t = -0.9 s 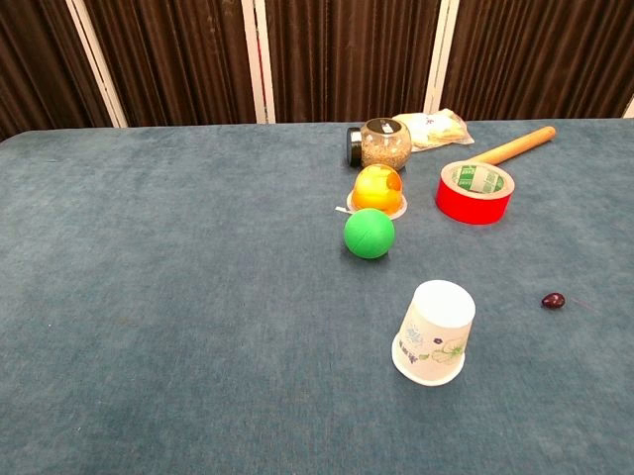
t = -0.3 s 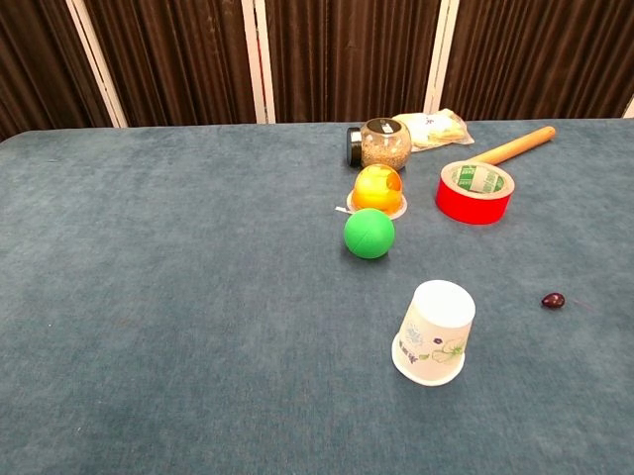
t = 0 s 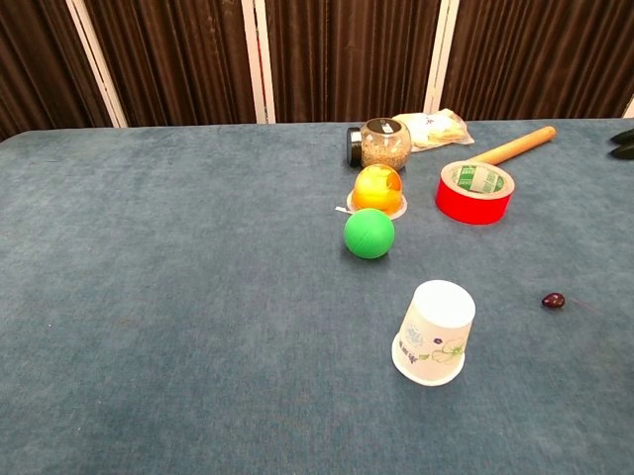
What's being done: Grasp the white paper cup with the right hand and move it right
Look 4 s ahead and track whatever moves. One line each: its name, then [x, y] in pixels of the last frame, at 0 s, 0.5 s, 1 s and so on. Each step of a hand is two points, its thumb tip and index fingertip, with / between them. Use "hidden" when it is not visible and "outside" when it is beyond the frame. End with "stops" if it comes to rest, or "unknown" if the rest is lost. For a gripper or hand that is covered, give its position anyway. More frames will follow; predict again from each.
white paper cup with floral print: [433, 332] [433, 332] [433, 332] [438, 334] [454, 321] [506, 275] [551, 273] [574, 280] [576, 277]
right five-fingered robot hand: [632, 252]/[610, 153] [570, 358]/[454, 261] [530, 365]/[421, 276] [496, 356]/[413, 291] [485, 325]/[436, 295] [536, 278]/[489, 252] [579, 276]/[533, 252] [607, 282]/[559, 254] [632, 275]/[566, 196]

